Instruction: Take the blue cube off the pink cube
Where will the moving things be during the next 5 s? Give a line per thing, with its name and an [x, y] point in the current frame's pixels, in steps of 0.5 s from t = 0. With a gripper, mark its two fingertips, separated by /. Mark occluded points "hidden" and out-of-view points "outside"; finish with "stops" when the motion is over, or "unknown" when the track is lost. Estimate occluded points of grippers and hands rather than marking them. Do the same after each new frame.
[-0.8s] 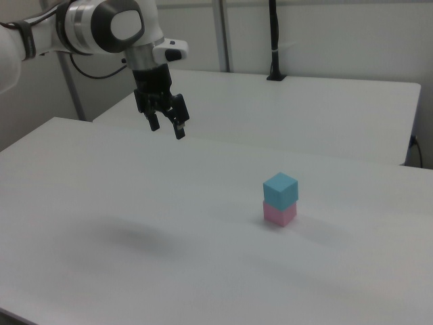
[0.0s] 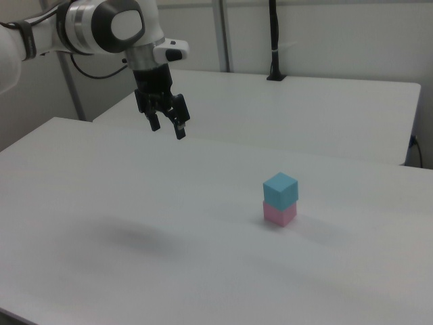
blue cube: [281, 191] [281, 191] [281, 191] [281, 191] [281, 191] [264, 187] [246, 183] [230, 179] [229, 182] [228, 185] [227, 188]
gripper: [182, 138]/[159, 130] [209, 140]/[183, 133] [266, 166]/[240, 157] [295, 184]/[269, 174] [296, 188]/[270, 178] [293, 191]/[274, 184] [282, 181]/[267, 176] [236, 177]/[224, 173] [238, 181]/[219, 173] [200, 153]/[176, 146] [171, 145]/[147, 139]

